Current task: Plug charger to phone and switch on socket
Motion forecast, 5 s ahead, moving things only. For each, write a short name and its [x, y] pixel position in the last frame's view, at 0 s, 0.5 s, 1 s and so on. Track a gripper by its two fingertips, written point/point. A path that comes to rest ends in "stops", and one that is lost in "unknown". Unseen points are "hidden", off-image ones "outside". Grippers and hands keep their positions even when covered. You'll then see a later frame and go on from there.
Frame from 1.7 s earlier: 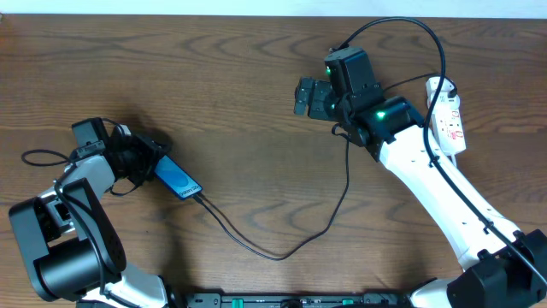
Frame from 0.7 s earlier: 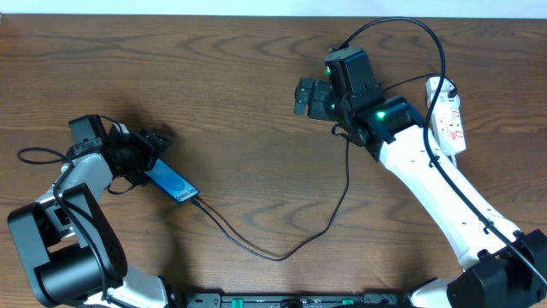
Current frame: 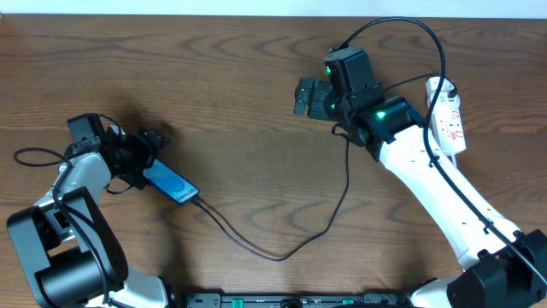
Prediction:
robot's left gripper: [153, 169]/[167, 141] [153, 170]/[167, 141] [152, 173]/[166, 143] [150, 177]/[165, 147] [149, 181]/[164, 151] [147, 186]/[163, 156] [144, 185]/[163, 156] [159, 153]/[193, 138] [186, 115]/[229, 114] [180, 115]/[225, 114] [180, 115]/[225, 114]
robot's right gripper: [298, 91]/[339, 98] [298, 91]/[339, 98] [298, 91]/[339, 98] [298, 91]/[339, 98] [298, 91]/[339, 98] [298, 91]/[339, 98] [298, 91]/[340, 98] [298, 91]/[340, 98] [299, 93]/[341, 98] [300, 98]/[343, 103] [322, 99]/[362, 102]

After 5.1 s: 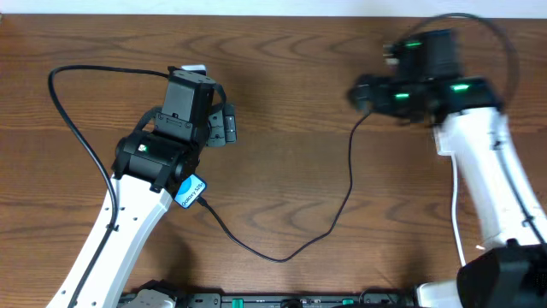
robot's right gripper: [349, 95]/[387, 102] [425, 112]/[461, 124] [448, 104]/[487, 118] [460, 87]/[496, 99] [444, 101]/[476, 110] [433, 97]/[465, 104] [431, 94]/[461, 102] [430, 94]/[460, 103] [427, 98]/[456, 108] stops

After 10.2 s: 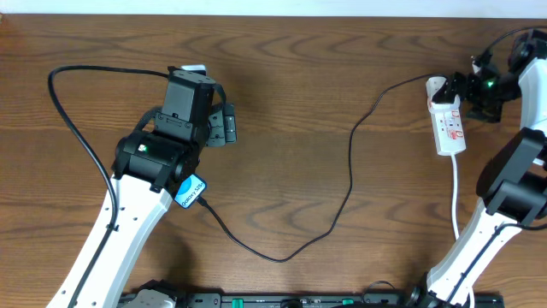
robot's left gripper: [180, 115]/[225, 114] [180, 115]/[225, 114] [180, 115]/[225, 114] [180, 115]/[225, 114] [180, 115]/[225, 114] [180, 115]/[225, 114] [180, 118]/[224, 117] [184, 119]/[227, 118] [171, 127]/[212, 122] [159, 144]/[200, 144] [150, 163]/[190, 162]
robot's right gripper: [436, 98]/[467, 113] [451, 82]/[490, 95] [428, 82]/[471, 89] stops

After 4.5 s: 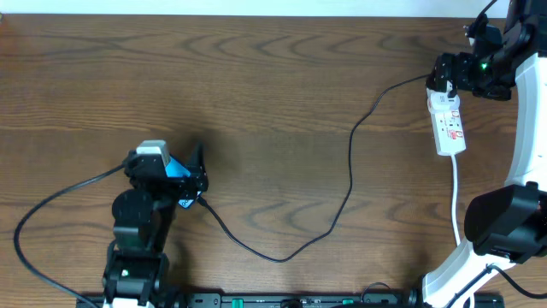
robot's left gripper: [159, 144]/[200, 144] [150, 163]/[190, 162] [148, 169]/[188, 168] [143, 175]/[184, 174] stops

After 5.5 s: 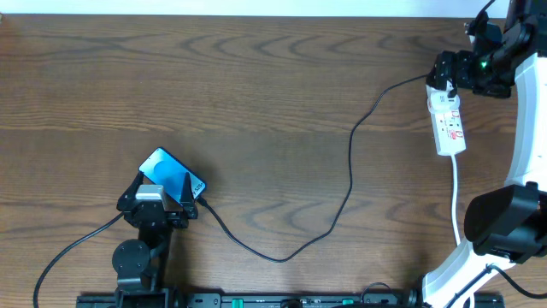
robot's right gripper: [429, 80]/[472, 86] [427, 67]/[470, 72] [419, 84]/[462, 86] [400, 125]/[439, 123] [393, 154]/[434, 148] [387, 175]/[428, 168] [378, 179]/[421, 168] [380, 182]/[423, 172] [394, 176]/[441, 172] stops

